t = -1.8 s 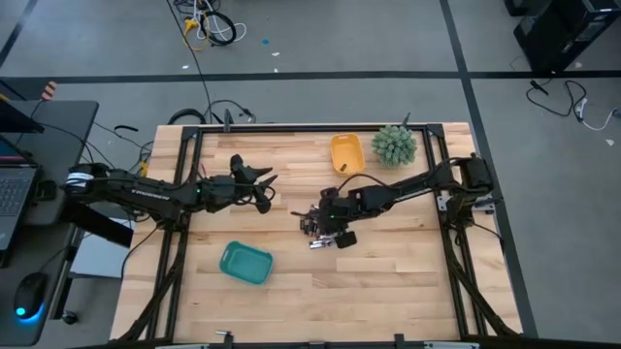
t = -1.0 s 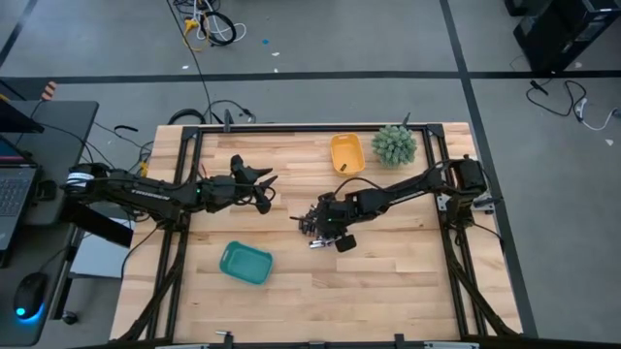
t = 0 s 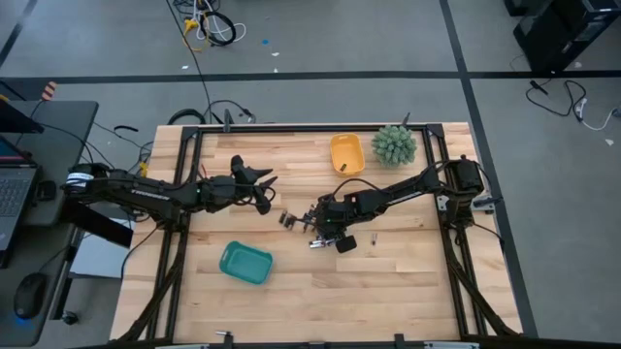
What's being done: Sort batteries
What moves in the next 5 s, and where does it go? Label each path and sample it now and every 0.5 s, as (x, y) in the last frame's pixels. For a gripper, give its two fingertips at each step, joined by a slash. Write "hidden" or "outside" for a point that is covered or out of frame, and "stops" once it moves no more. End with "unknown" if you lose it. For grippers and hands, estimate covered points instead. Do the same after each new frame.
silver and black battery: (374, 238) (392, 242) (408, 247) (424, 251) (437, 255) hidden hidden hidden hidden hidden hidden
silver and black battery: hidden hidden (354, 205) (361, 199) (367, 195) hidden (377, 179) hidden hidden hidden hidden
robot's left gripper: (273, 171)/(277, 177) (274, 172)/(278, 179) (275, 173)/(279, 179) (274, 173)/(278, 179) (275, 180)/(278, 186) (275, 188)/(278, 195) (276, 190)/(278, 196) stops
robot's right gripper: (325, 230)/(324, 229) (326, 211)/(326, 209) (342, 153)/(343, 152) (342, 151)/(346, 147) (351, 181)/(353, 175) (385, 213)/(387, 208) (382, 198)/(384, 195) (346, 204)/(346, 204) (327, 205)/(327, 205) (316, 203)/(316, 203) (315, 209)/(315, 209)

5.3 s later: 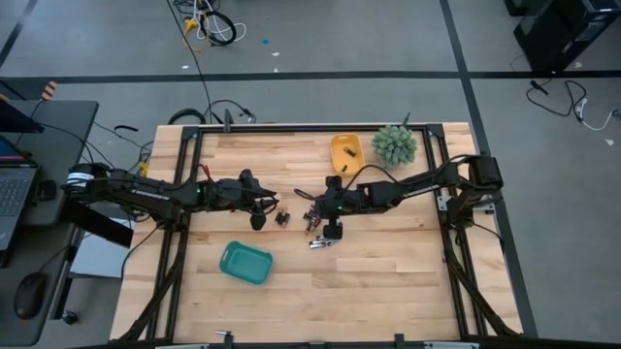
robot's left gripper: (277, 194)/(279, 201) (270, 200)/(273, 206) (271, 200)/(273, 206) (269, 201)/(271, 208) (270, 203)/(272, 209) (272, 204)/(274, 210) (272, 204)/(274, 210) (271, 205)/(273, 211) (272, 212)/(274, 218) stops
robot's right gripper: (314, 210)/(314, 210) (302, 212)/(302, 210) (293, 211)/(293, 208) (285, 223)/(284, 218) (287, 226)/(286, 218) (287, 226)/(286, 218) (288, 227)/(286, 218) (289, 226)/(288, 219) (289, 225)/(289, 223) (289, 225)/(289, 223) (296, 216)/(295, 214)

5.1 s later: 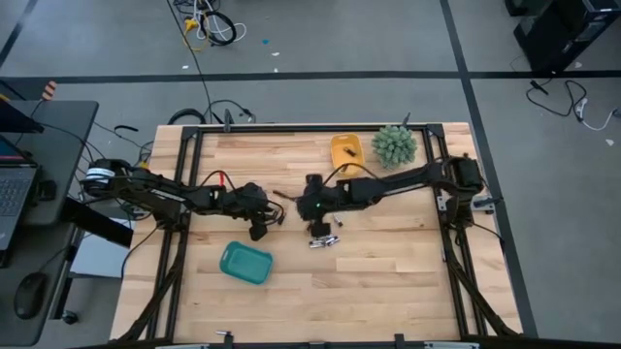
robot's left gripper: (273, 211)/(275, 217) (275, 210)/(276, 216) (276, 208)/(278, 214) (277, 209)/(279, 215) (279, 209)/(280, 215) (280, 208)/(282, 214) (284, 206)/(285, 212) (285, 205)/(286, 211) (285, 205)/(287, 211) (286, 201)/(287, 207) (283, 191)/(285, 197)
robot's right gripper: (302, 206)/(301, 204) (334, 159)/(334, 157) (347, 144)/(349, 140) (337, 154)/(339, 147) (333, 180)/(335, 173) (340, 196)/(342, 189) (362, 210)/(364, 203) (404, 222)/(407, 216) (337, 220)/(337, 213) (311, 221)/(310, 213) (318, 230)/(316, 223)

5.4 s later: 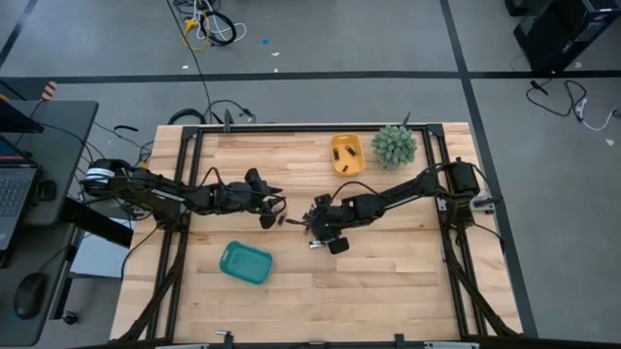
robot's left gripper: (283, 191)/(285, 197) (283, 191)/(285, 197) (283, 191)/(285, 197) (282, 192)/(285, 198) (282, 192)/(285, 198) (282, 192)/(285, 198) (279, 198)/(282, 204) (272, 203)/(274, 209) (271, 205)/(274, 214) (271, 208)/(274, 219) (272, 209)/(275, 221)
robot's right gripper: (318, 231)/(316, 224) (318, 228)/(317, 226) (317, 227)/(316, 225) (331, 175)/(331, 174) (344, 154)/(345, 153) (342, 154)/(345, 152) (340, 158)/(343, 154) (330, 170)/(333, 167) (324, 179)/(326, 175) stops

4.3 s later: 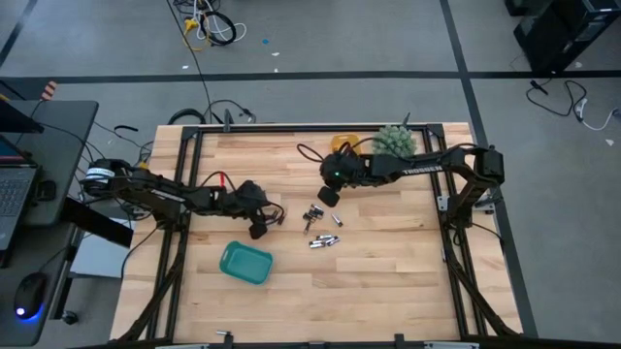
black and copper battery: (276, 215) (276, 215) (276, 215) (275, 215) (280, 211) (286, 208) (295, 208) (298, 207) (298, 207) (299, 207) hidden
robot's left gripper: (271, 206)/(274, 217) (271, 206)/(274, 218) (274, 210)/(277, 222) (273, 212)/(275, 219) (275, 212)/(275, 213) (282, 207)/(282, 209) (293, 210)/(293, 212) (294, 207)/(294, 208) (296, 208)/(296, 210) (298, 202)/(298, 209) (297, 201)/(298, 210)
robot's right gripper: (323, 179)/(325, 175) (322, 180)/(325, 176) (321, 180)/(323, 176) (318, 184)/(320, 181) (313, 196)/(314, 192) (304, 223)/(304, 218) (304, 214)/(305, 208) (302, 213)/(304, 203) (296, 208)/(297, 197) (296, 205)/(296, 202) (315, 168)/(317, 166)

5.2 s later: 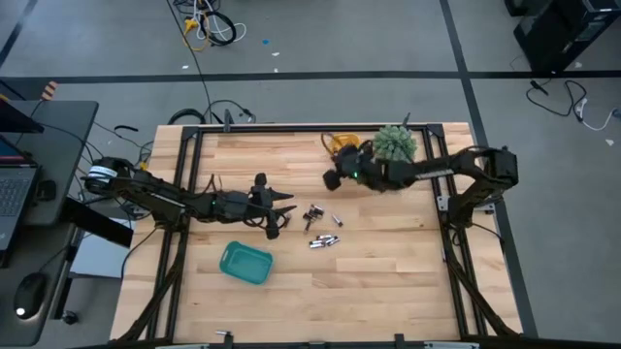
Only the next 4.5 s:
black and copper battery: (286, 221) (286, 221) (286, 221) (286, 221) (286, 221) (286, 221) (287, 220) (288, 220) (290, 218) (298, 210)
robot's left gripper: (293, 197)/(296, 205) (291, 196)/(294, 205) (280, 205)/(283, 213) (279, 207)/(283, 214) (282, 214)/(286, 220) (284, 216)/(288, 223) (284, 215)/(287, 223) (285, 218)/(287, 223) (287, 220)/(287, 221) (297, 210)/(297, 212)
robot's right gripper: (332, 158)/(334, 157) (340, 154)/(343, 153) (326, 160)/(330, 156) (325, 168)/(330, 164) (326, 168)/(331, 163) (327, 169)/(331, 164) (327, 169)/(332, 164) (327, 170)/(331, 165) (324, 177)/(328, 171) (315, 204)/(317, 197)

